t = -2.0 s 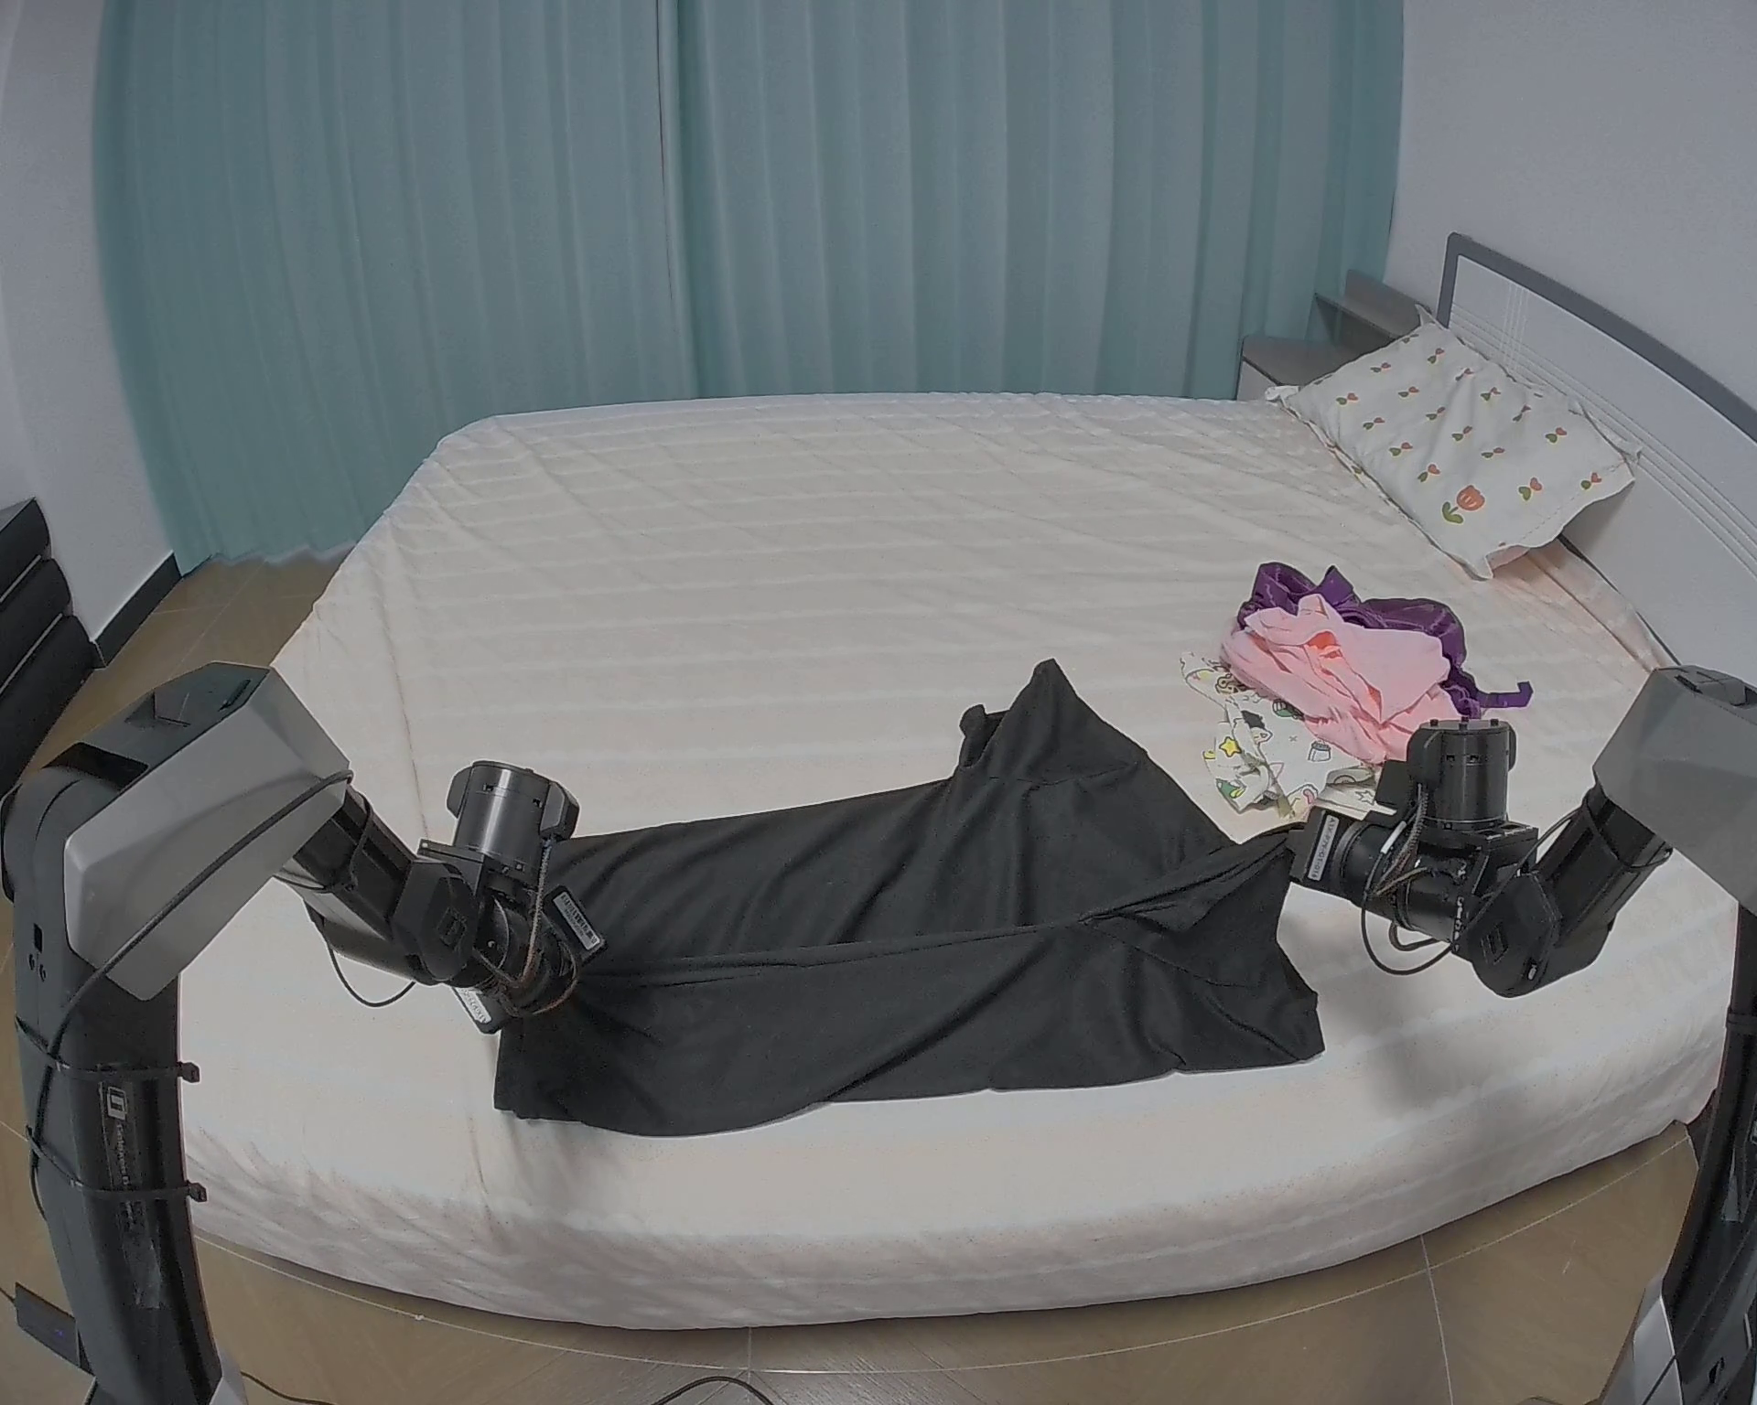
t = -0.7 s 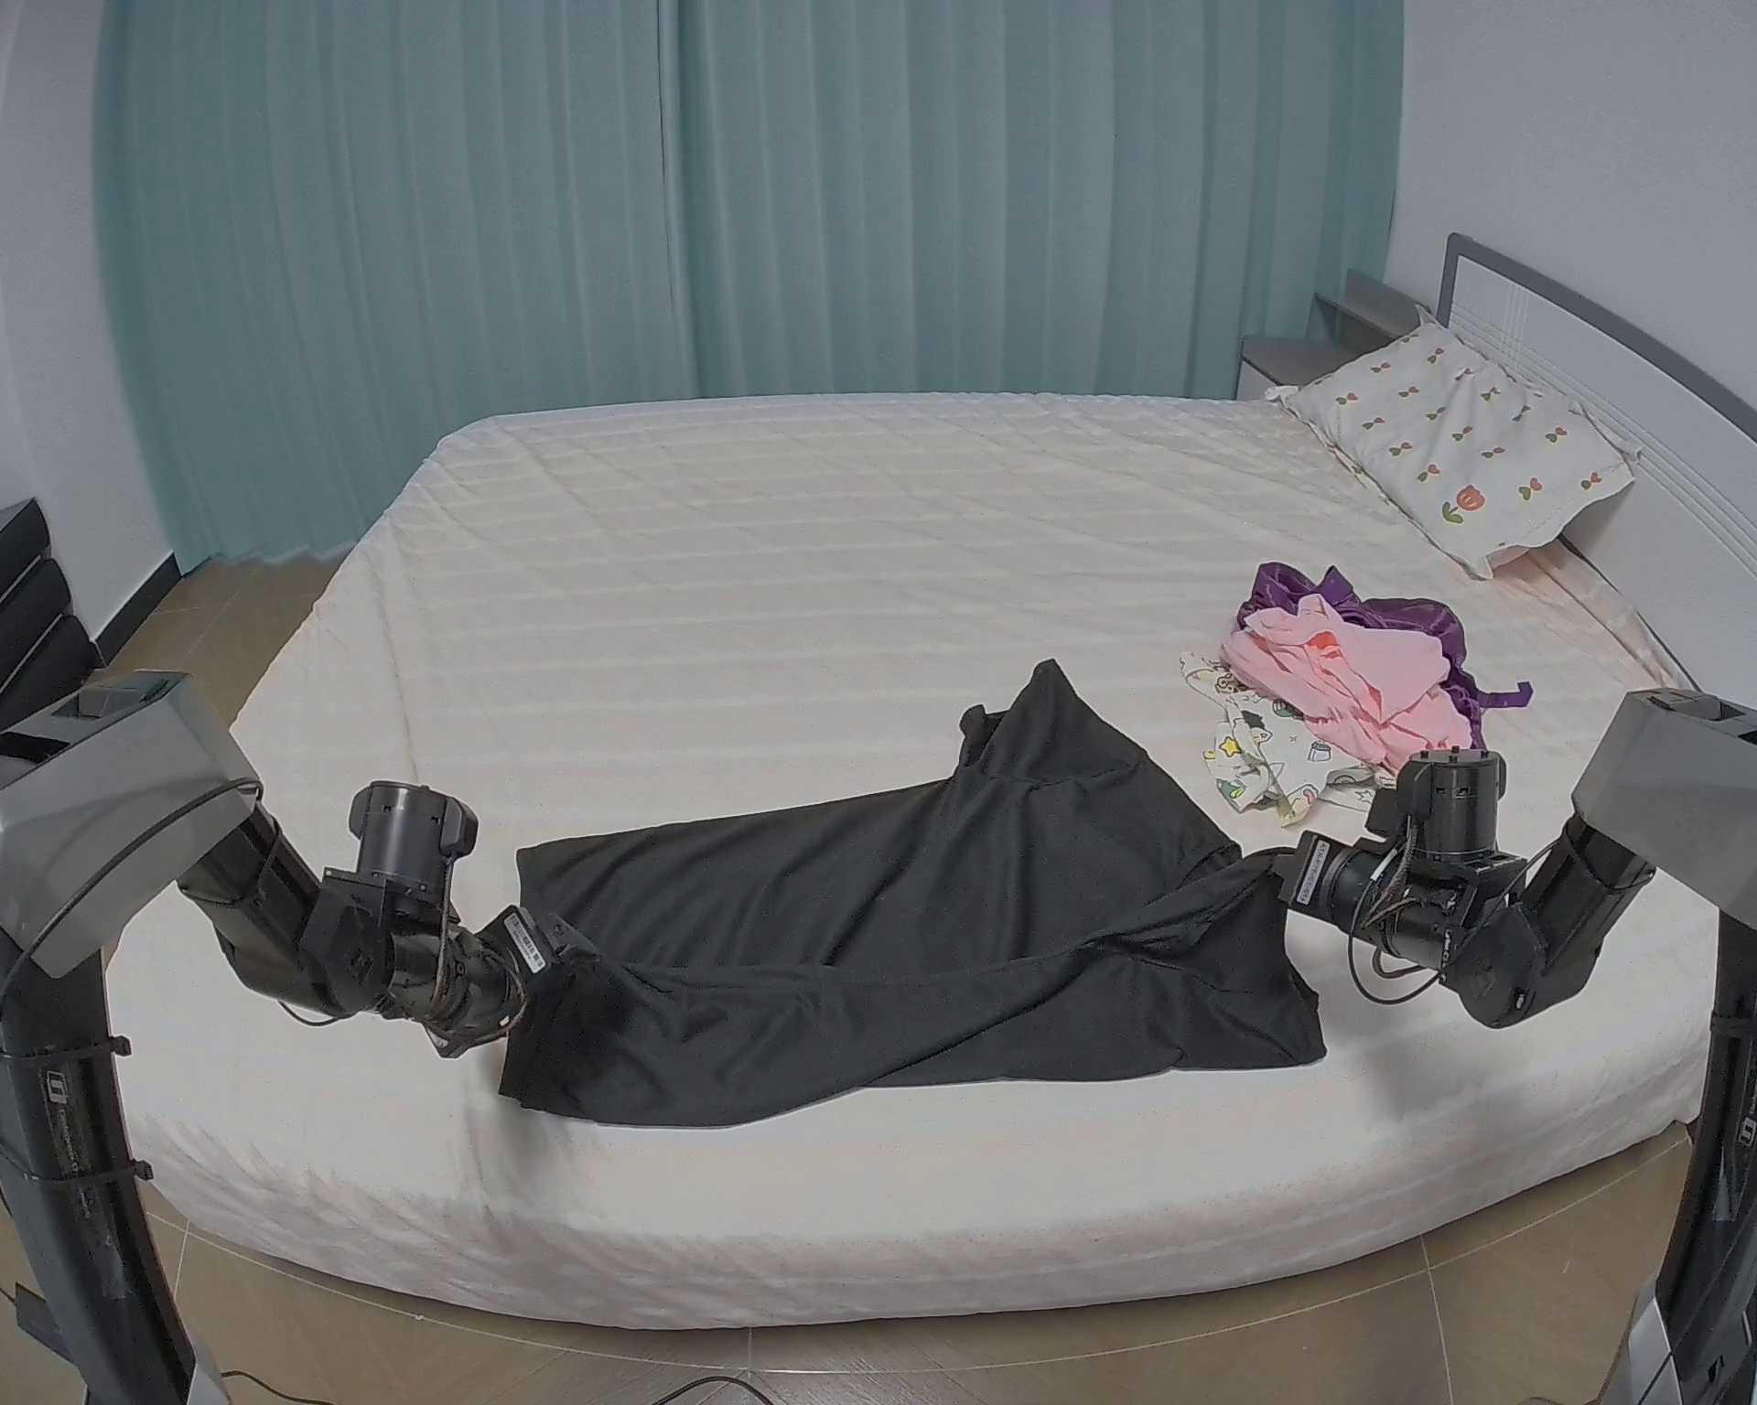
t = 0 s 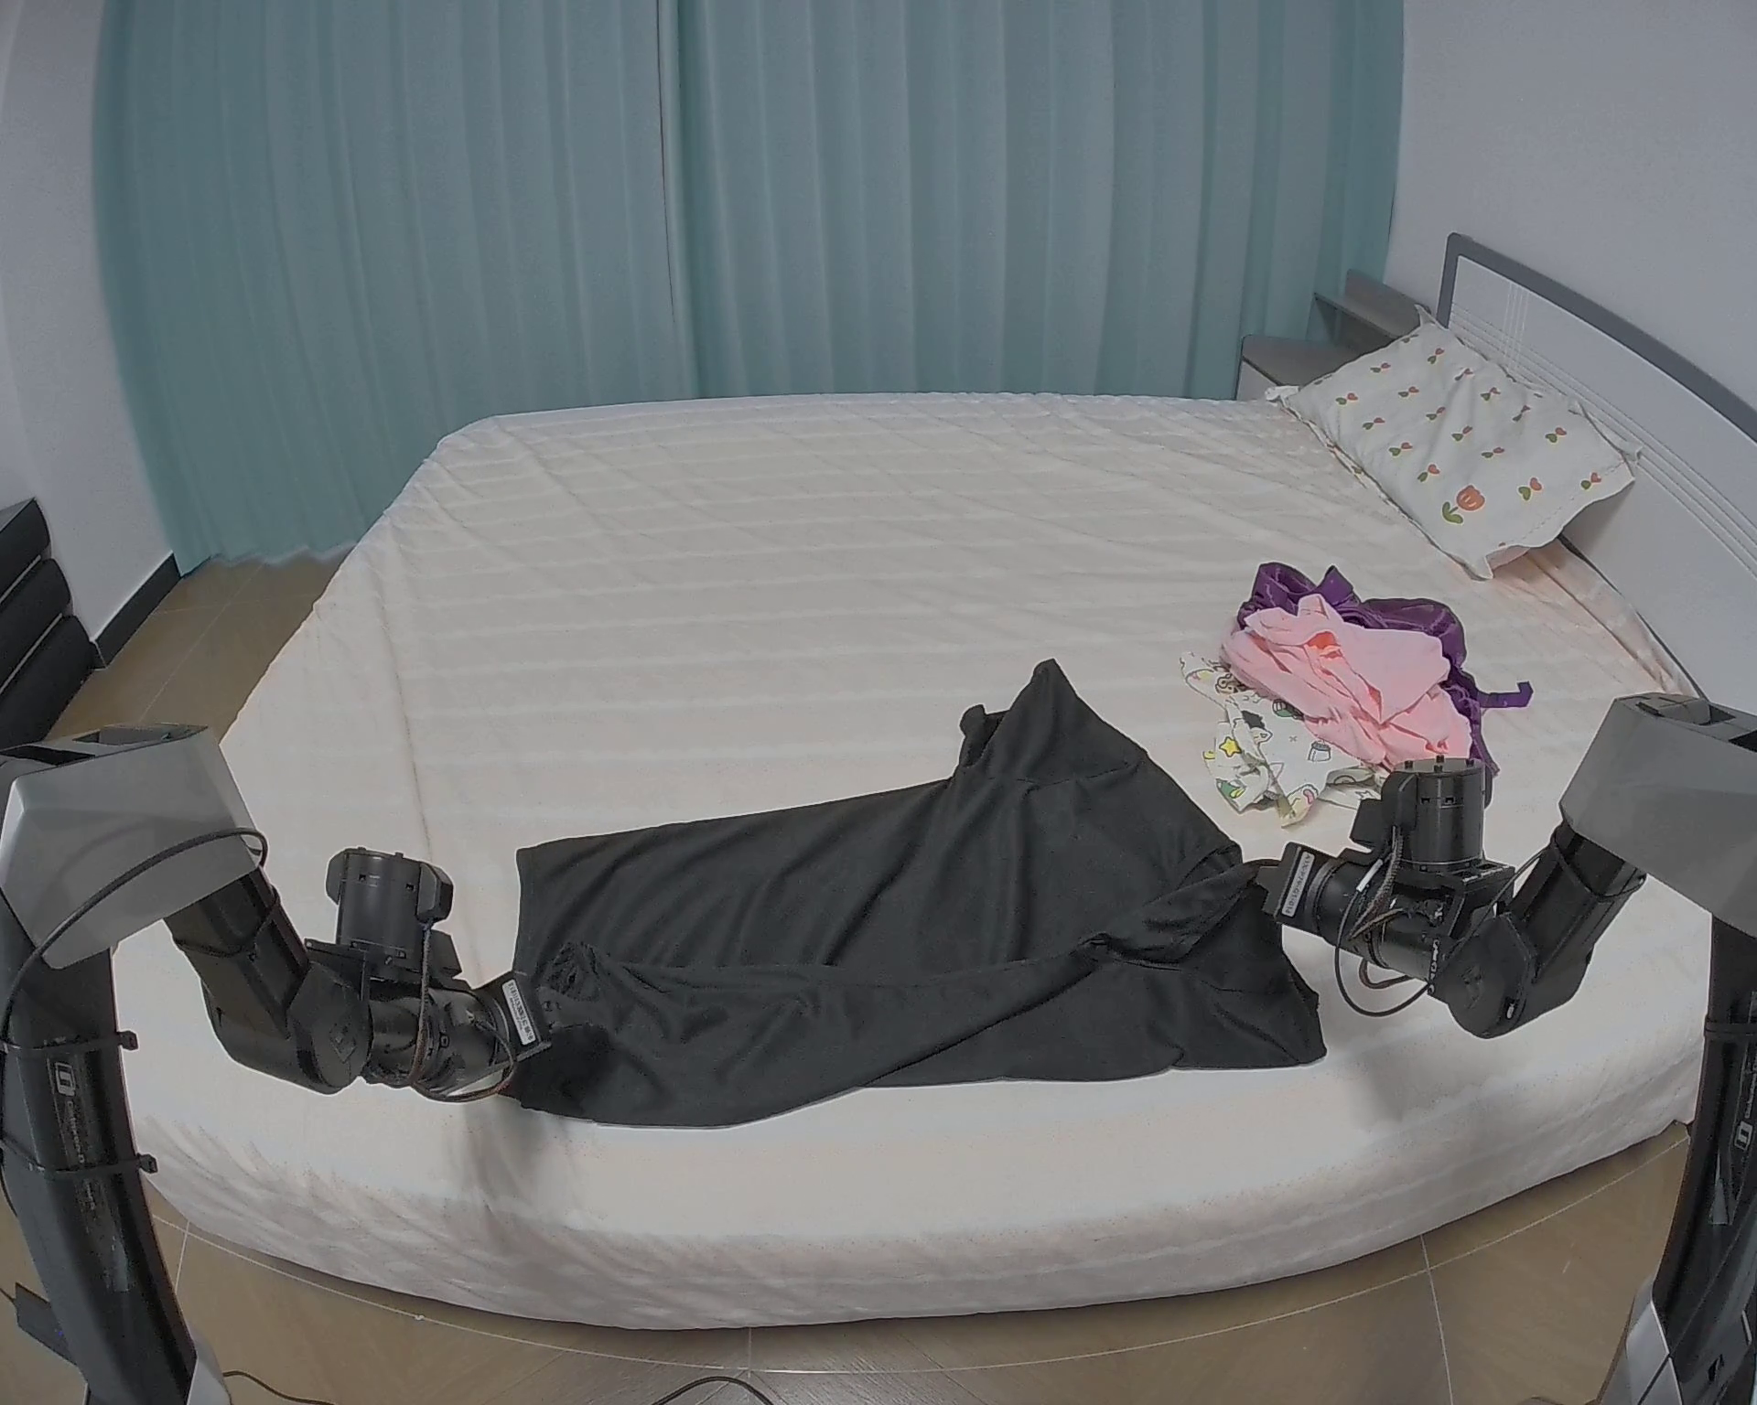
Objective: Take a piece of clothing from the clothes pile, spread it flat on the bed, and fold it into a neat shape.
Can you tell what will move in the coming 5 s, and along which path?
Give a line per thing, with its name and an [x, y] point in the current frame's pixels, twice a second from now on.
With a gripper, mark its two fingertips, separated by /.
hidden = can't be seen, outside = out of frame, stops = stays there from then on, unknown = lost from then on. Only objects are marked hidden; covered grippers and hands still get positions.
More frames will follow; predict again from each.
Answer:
robot's left gripper: [502, 1056]/[583, 1016] [511, 1110]/[516, 1109] [484, 1145]/[501, 1141] [451, 1037]/[543, 982] [516, 1030]/[607, 977] [553, 1030]/[573, 1020] [515, 1011]/[520, 1008] [474, 1029]/[479, 1025] [456, 1103]/[462, 1099] [477, 1116]/[484, 1113] [496, 1034]/[503, 1030]
robot's right gripper: [1264, 874]/[1269, 876] [1264, 872]/[1269, 874] [1261, 868]/[1266, 870] [1260, 870]/[1265, 872] [1240, 880]/[1245, 882] [1242, 875]/[1247, 877] [1251, 865]/[1256, 866] [1290, 875]/[1295, 878] [1343, 925]/[1348, 926] [1358, 932]/[1362, 933] [1306, 874]/[1311, 876]

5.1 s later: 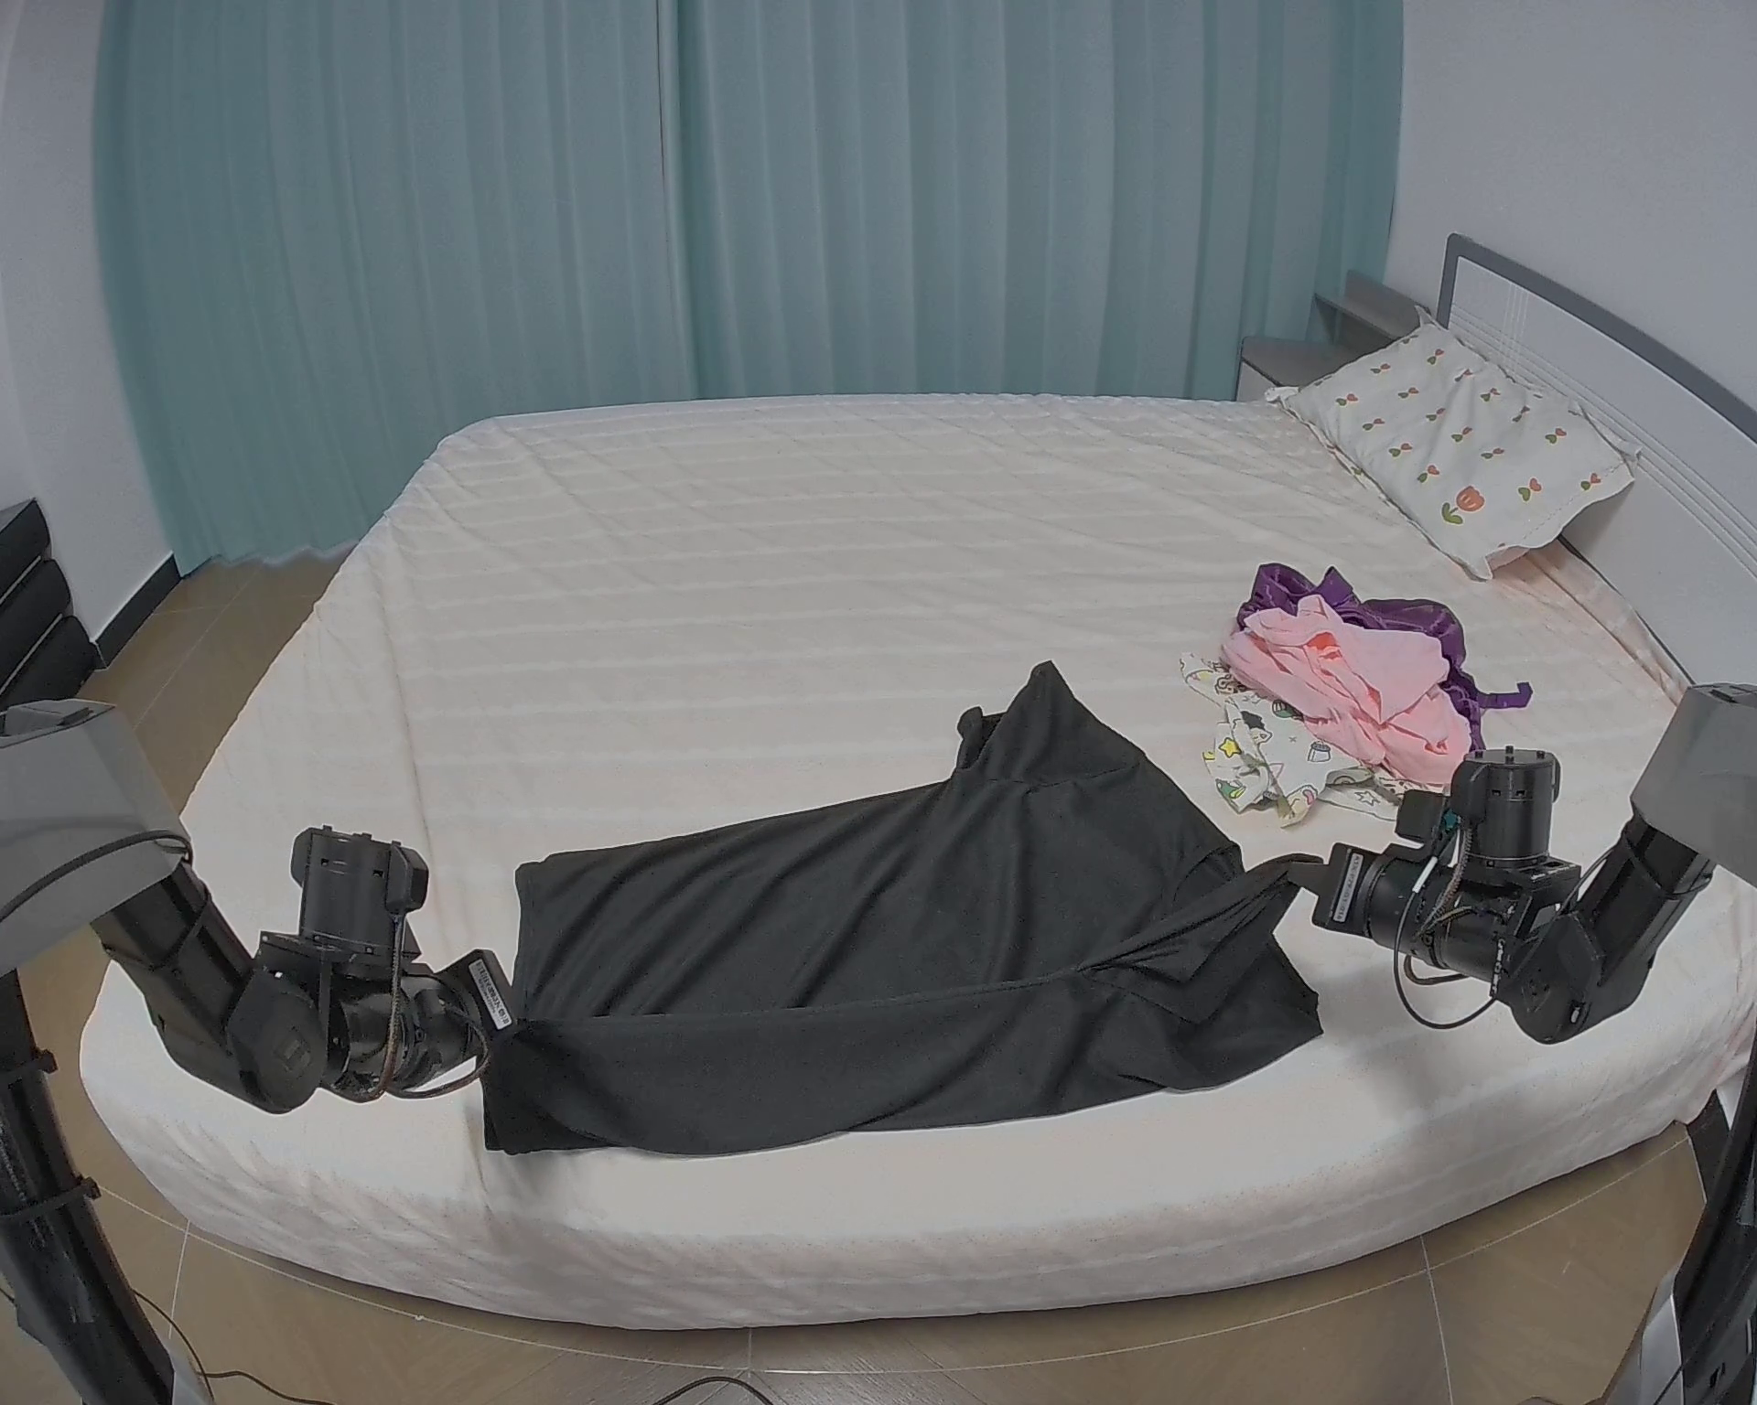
robot's left gripper: [501, 1020]/[507, 1017] [524, 1004]/[529, 1001] [479, 1035]/[570, 979] [450, 1063]/[539, 993] [479, 1092]/[564, 1013] [482, 1091]/[563, 1007] [503, 1055]/[575, 965] [506, 1074]/[577, 985] stops
robot's right gripper: [1295, 869]/[1300, 871] [1254, 870]/[1259, 871] [1240, 876]/[1246, 877] [1263, 929]/[1268, 930] [1249, 1040]/[1312, 1046] [1226, 994]/[1319, 1020] [1181, 966]/[1264, 1001] [1217, 973]/[1228, 980] [1242, 924]/[1245, 928] [1224, 889]/[1266, 939] [1228, 910]/[1287, 981]

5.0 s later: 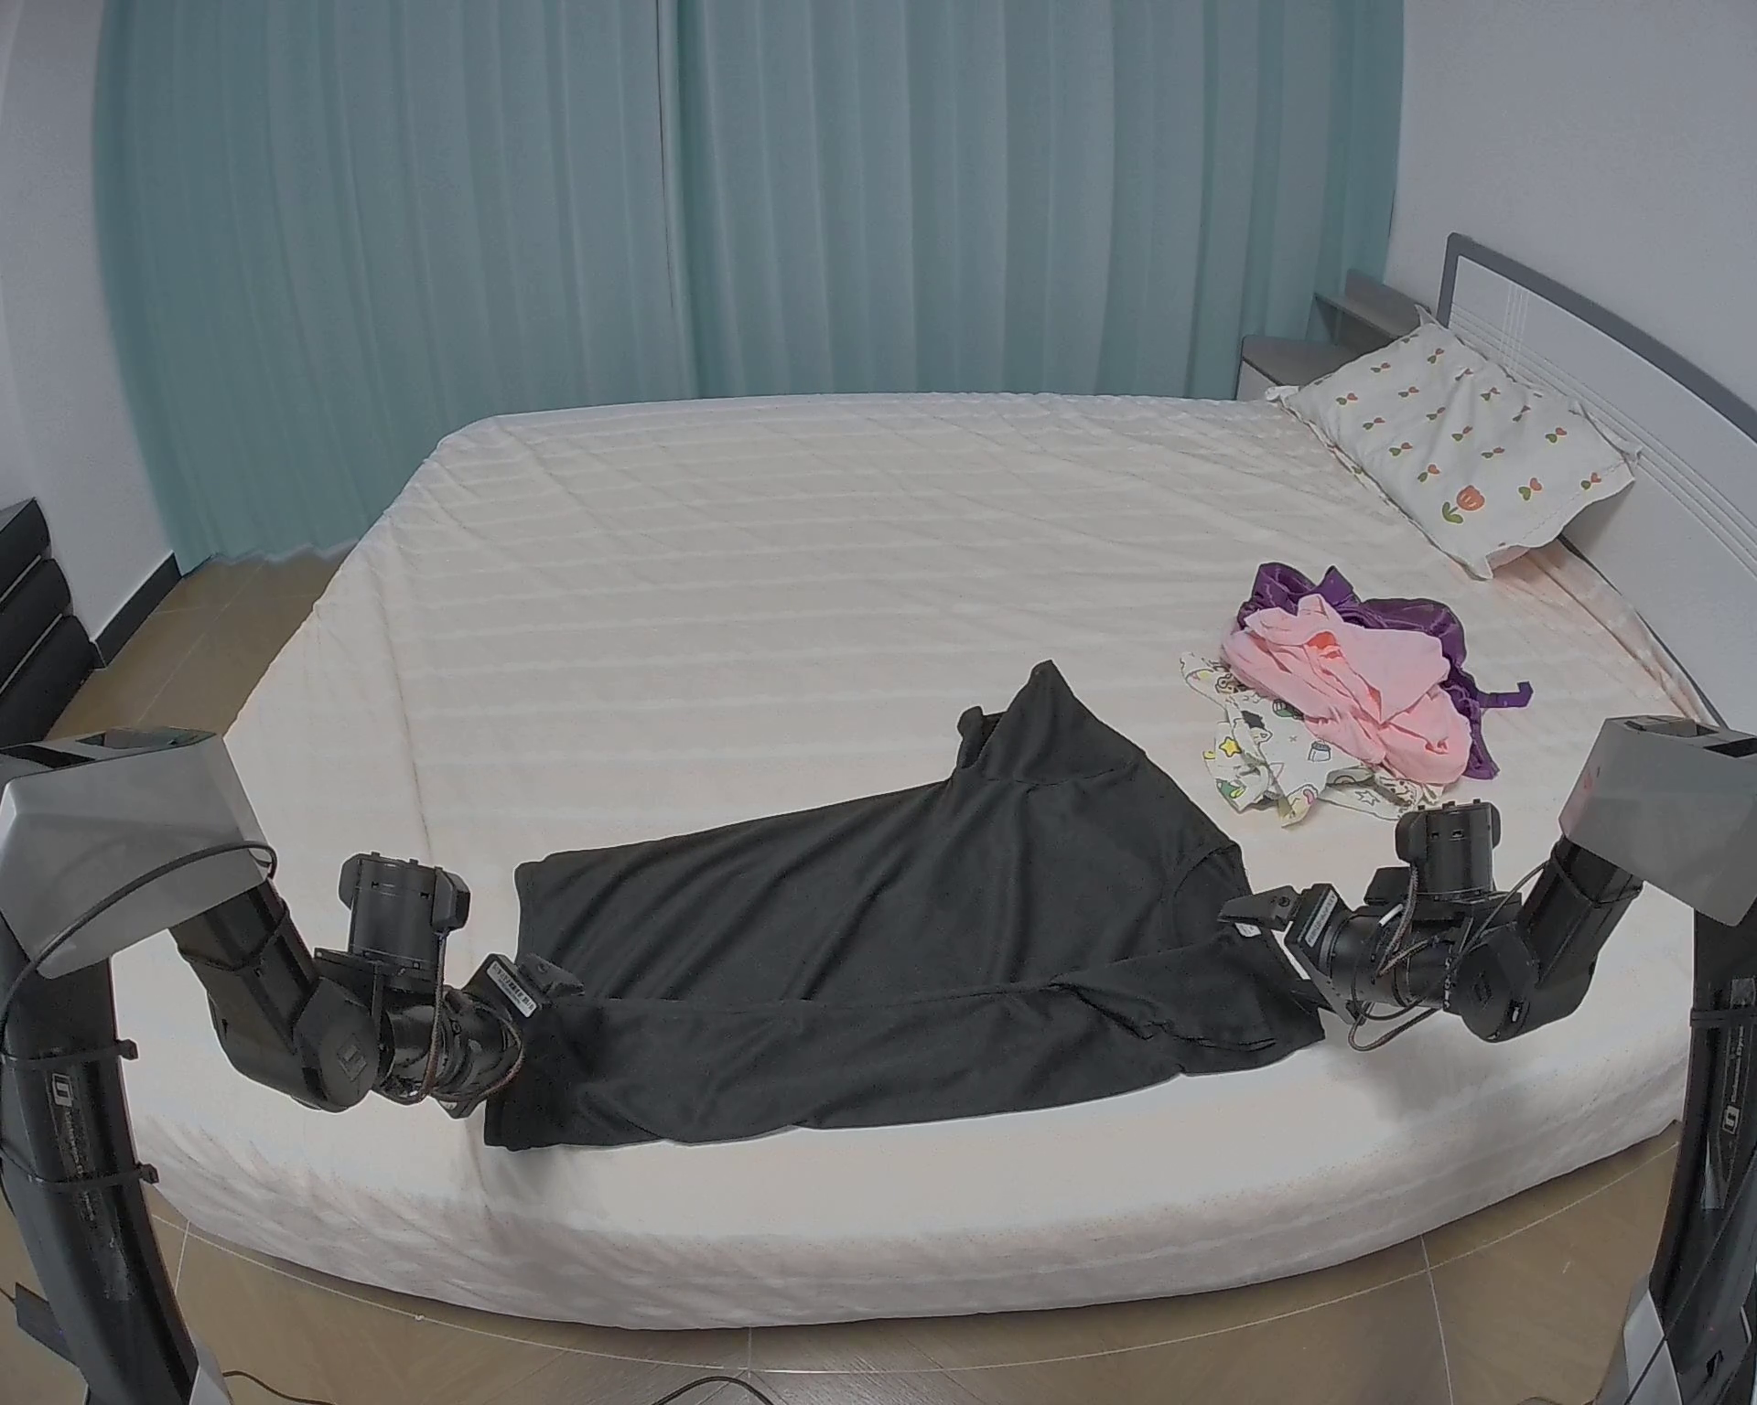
black T-shirt: [939, 952] [939, 988] [939, 1029] stops
robot's left gripper: [504, 1078]/[576, 989] [496, 1076]/[565, 984] [488, 1097]/[571, 1021] [495, 1093]/[542, 1060] [494, 1091]/[499, 1086] [491, 1083]/[496, 1079] [492, 1082]/[497, 1077] [492, 1083]/[498, 1079] [492, 1086]/[498, 1081] [494, 1090]/[499, 1086] [455, 1119]/[541, 1052]
robot's right gripper: [1228, 910]/[1287, 981] [1229, 911]/[1288, 982] [1225, 918]/[1285, 987] [1220, 919]/[1280, 987] [1219, 927]/[1282, 992] [1206, 931]/[1273, 983] [1189, 963]/[1258, 996] [1202, 1008]/[1226, 1016] [1228, 989]/[1232, 991] [1248, 959]/[1251, 961] [1223, 923]/[1283, 974]

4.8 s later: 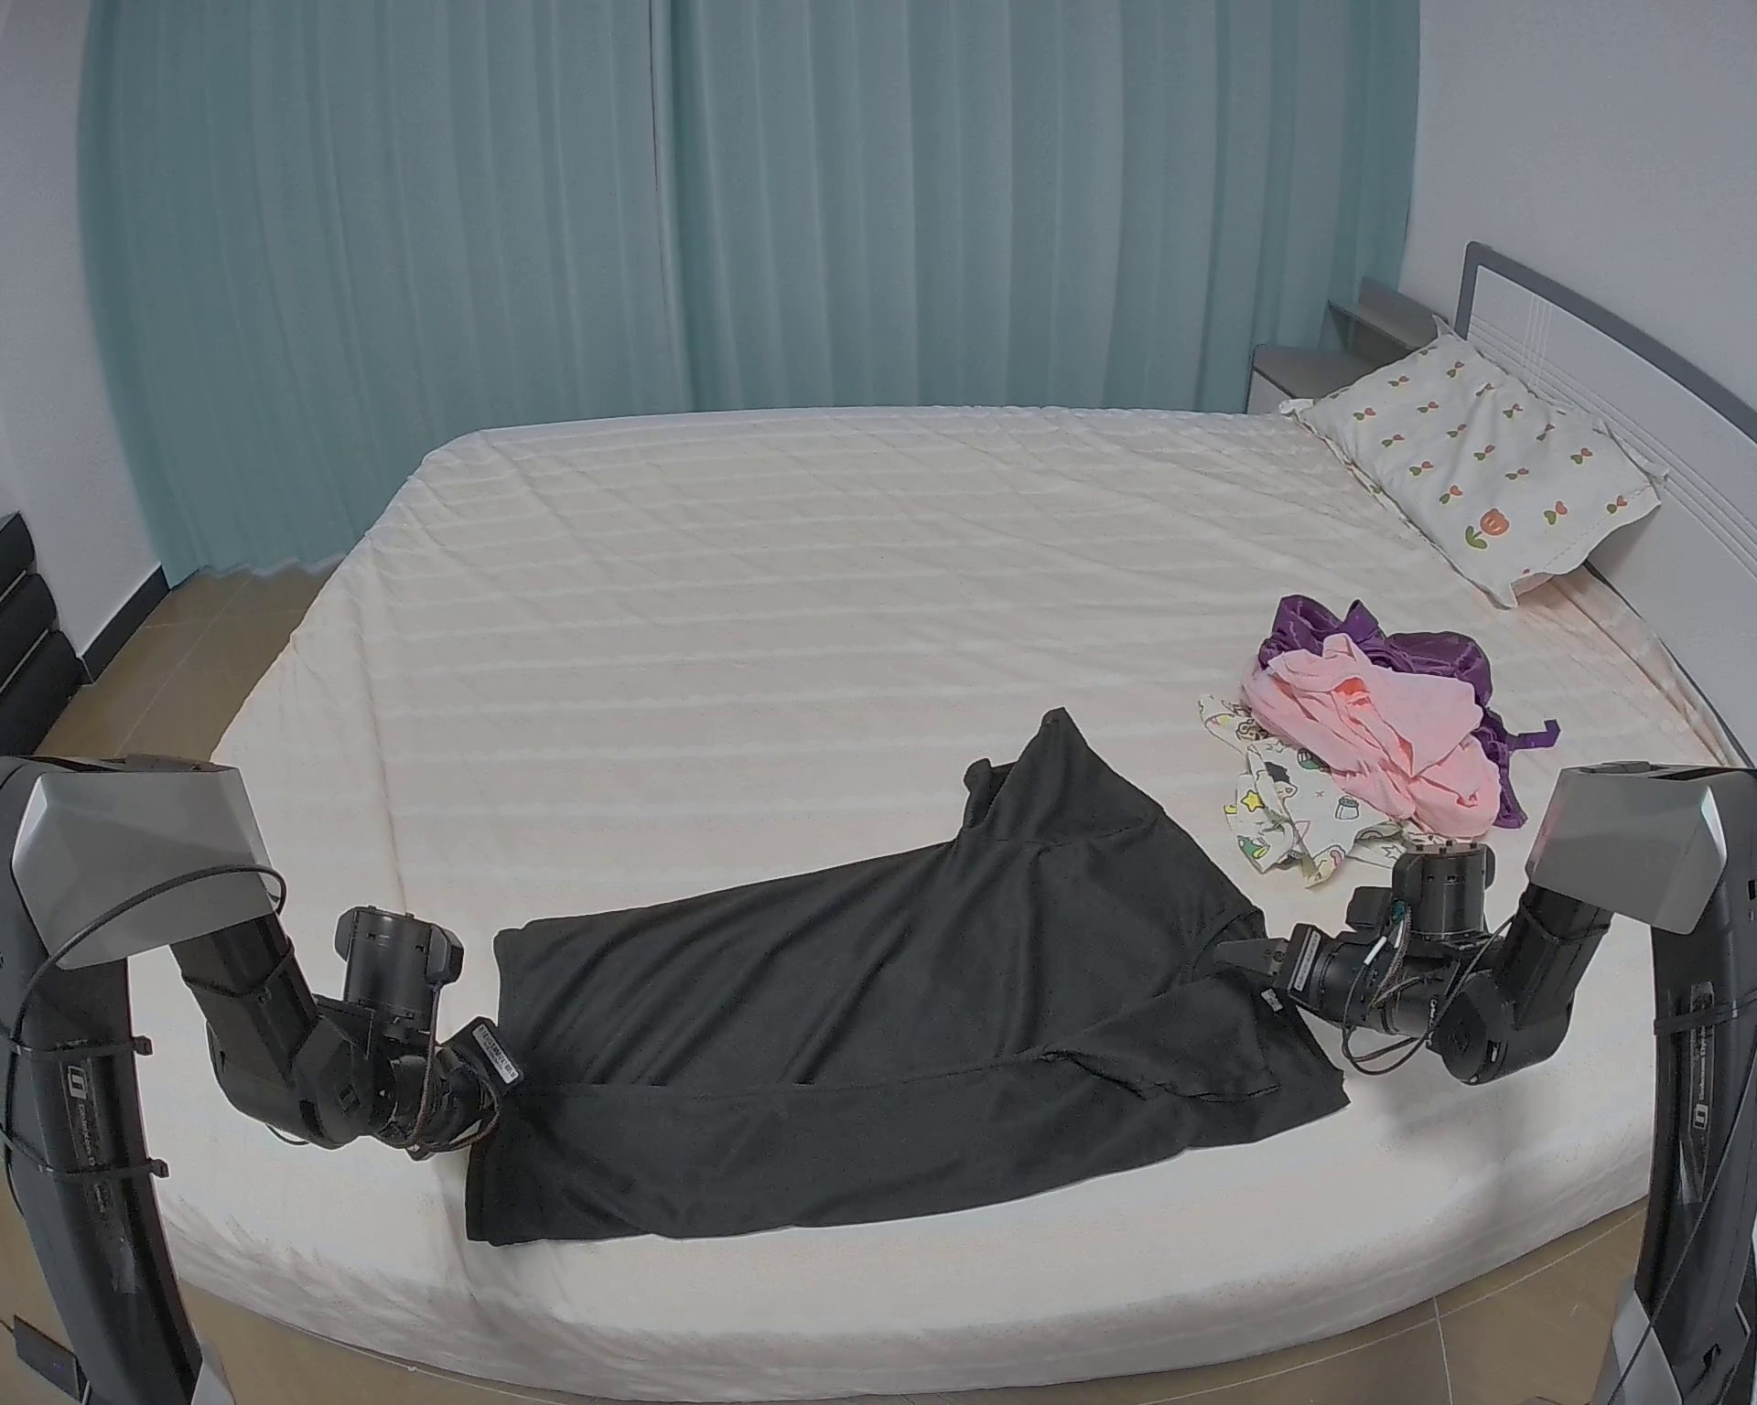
black T-shirt: [939, 1032] [939, 1032] [937, 1000] [936, 974] stops
robot's left gripper: [477, 1106]/[520, 1074] [459, 1105]/[541, 1031] stops
robot's right gripper: [1223, 949]/[1266, 975] [1201, 903]/[1266, 972] [1162, 975]/[1234, 1050] [1161, 961]/[1229, 1040] [1168, 954]/[1235, 1034] [1208, 996]/[1215, 1004] [1209, 982]/[1213, 987] [1219, 943]/[1223, 947] [1226, 933]/[1230, 938] [1244, 945]/[1248, 950] [1224, 975]/[1279, 1022]

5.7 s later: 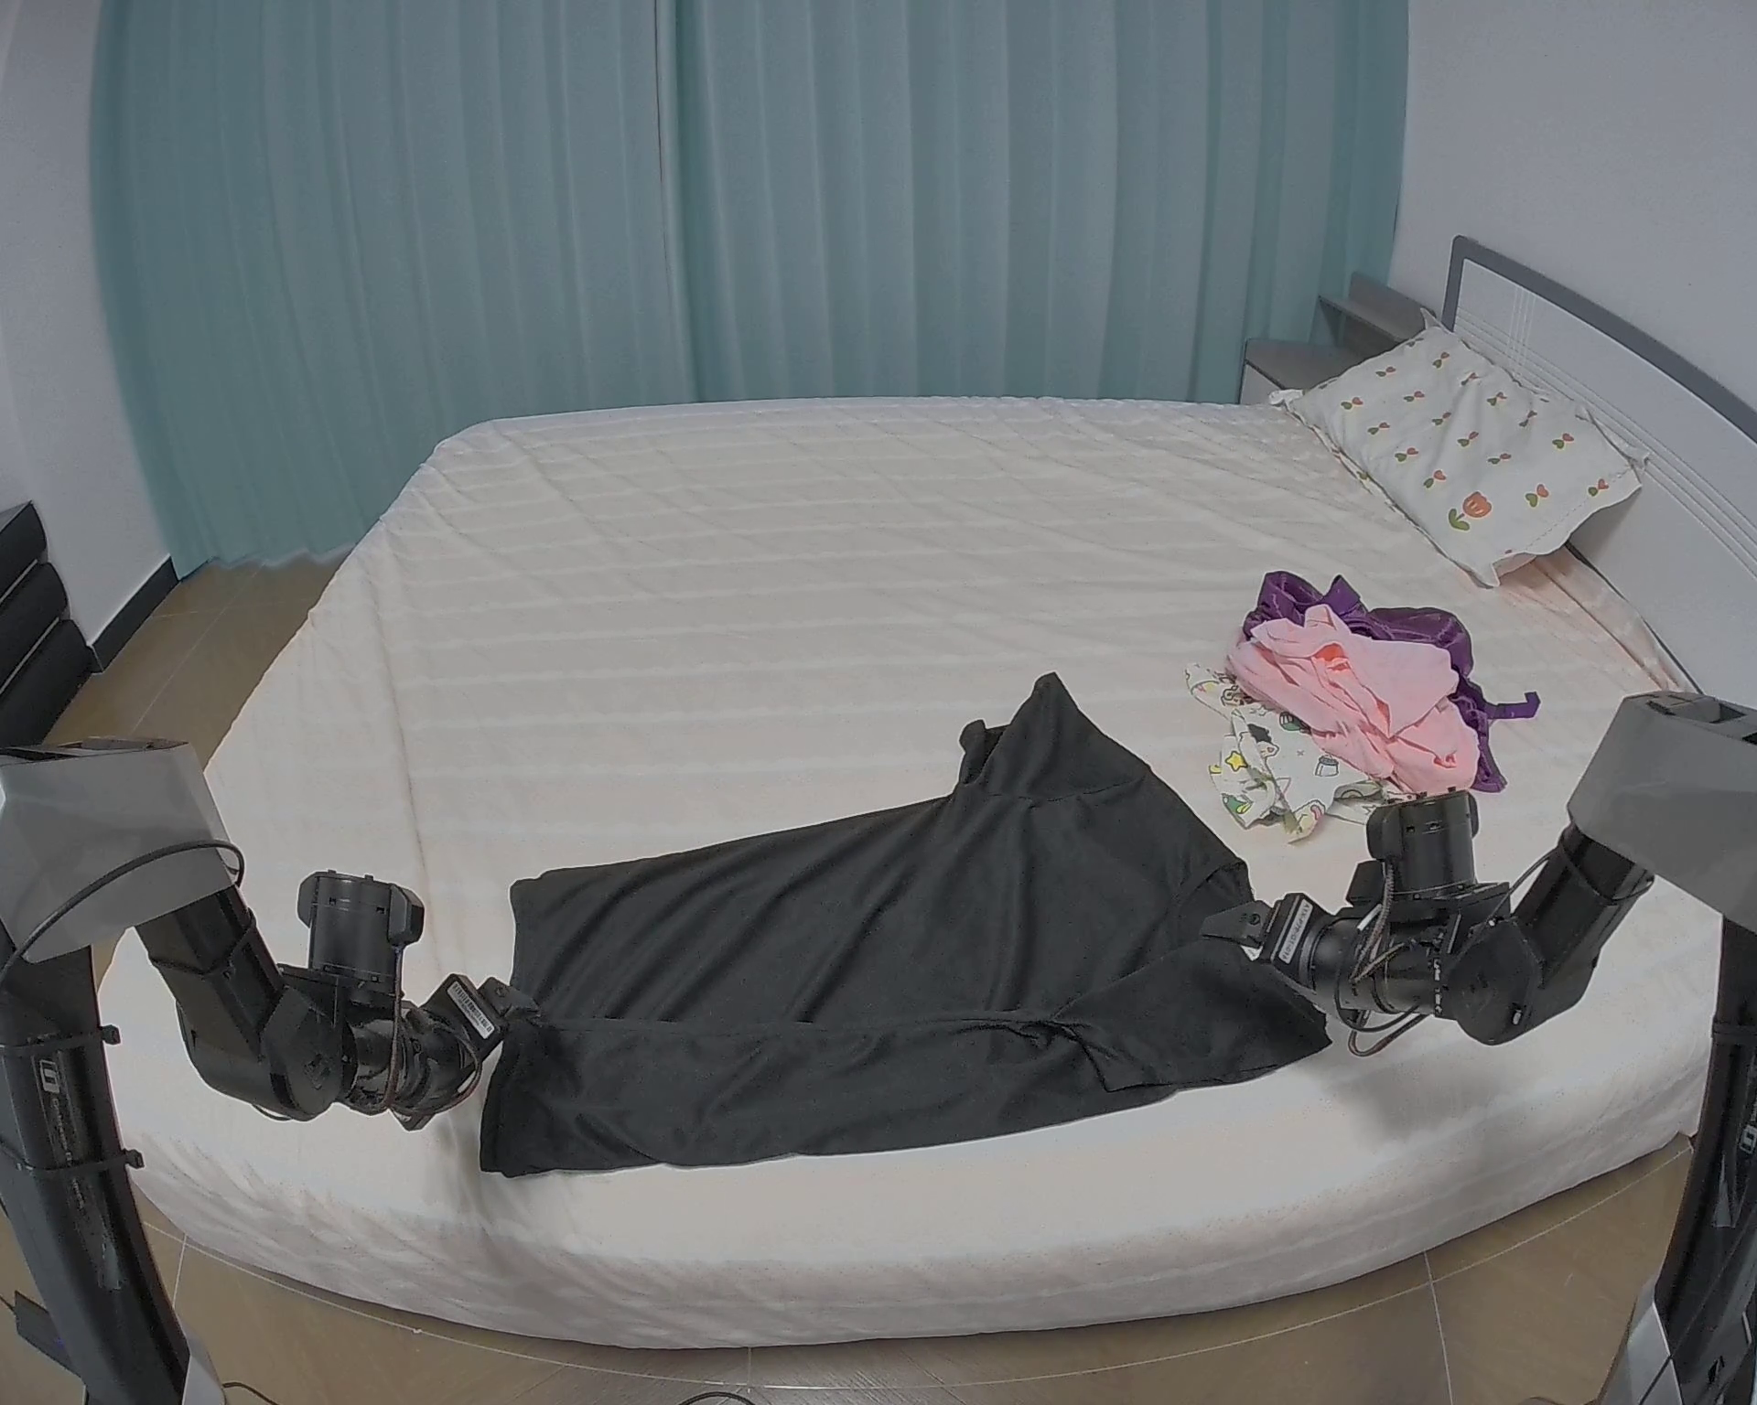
black T-shirt: [936, 974] [936, 974] [936, 974] [936, 974] [936, 974] [936, 974] [936, 974] [936, 974] [936, 978] [934, 999] [933, 1065]
robot's left gripper: [455, 1091]/[529, 1010] [455, 1092]/[529, 1012] [456, 1092]/[530, 1013] [455, 1094]/[529, 1014] [461, 1083]/[532, 1000] [492, 1058]/[571, 985] [516, 1030]/[525, 1023] [502, 1040]/[506, 1035] [458, 1058]/[534, 980] [437, 1026]/[509, 943] [438, 1023]/[510, 939]
robot's right gripper: [1208, 928]/[1289, 984] [1186, 929]/[1243, 968] [1225, 949]/[1229, 953] [1200, 909]/[1263, 964] [1212, 886]/[1273, 954] [1202, 892]/[1264, 960] [1199, 899]/[1262, 965] [1199, 901]/[1262, 966] [1205, 884]/[1266, 951] [1231, 842]/[1283, 916] [1230, 846]/[1281, 920]

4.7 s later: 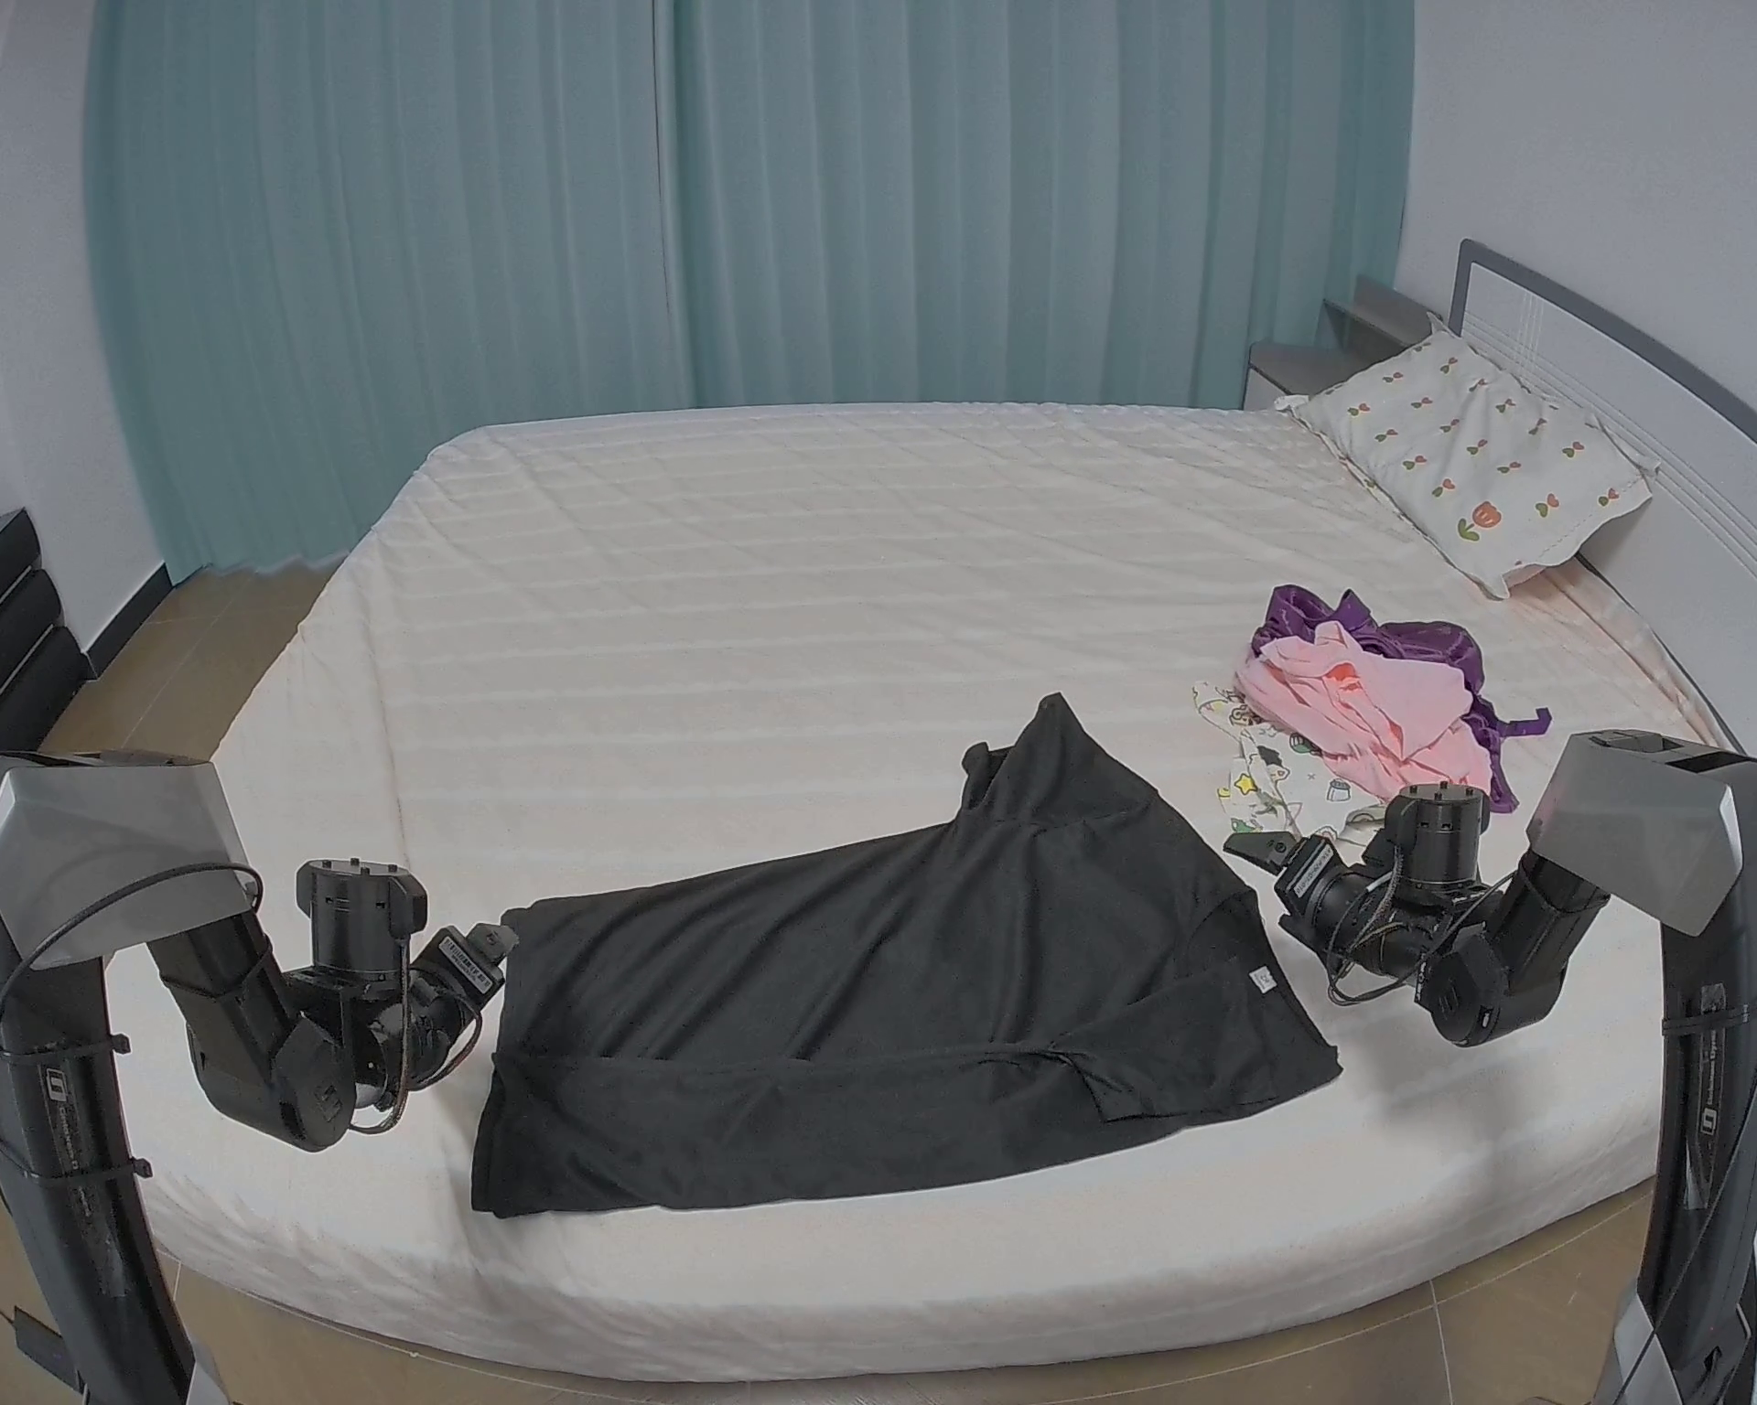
black T-shirt: [933, 1007] [933, 1098] [933, 1153] [933, 1153] [933, 1153] [929, 1150] [921, 1145] [920, 1144] [920, 1144] [917, 1136] [912, 1120]
robot's left gripper: [437, 1024]/[508, 940] [439, 1023]/[511, 939] [459, 1050]/[538, 979] [460, 1058]/[538, 996] [471, 1064]/[555, 1019] [497, 1047]/[506, 1042] [479, 1004]/[484, 1000] [484, 1006]/[488, 1002] [484, 1008]/[488, 1004] [480, 997]/[484, 993] [465, 970]/[470, 966]
robot's right gripper: [1233, 842]/[1284, 917] [1228, 848]/[1280, 923] [1221, 857]/[1274, 930] [1218, 863]/[1272, 936] [1207, 870]/[1262, 942] [1206, 869]/[1262, 939] [1160, 863]/[1237, 904] [1103, 842]/[1185, 857] [1127, 868]/[1135, 870] [1163, 835]/[1167, 837] [1197, 813]/[1200, 815]

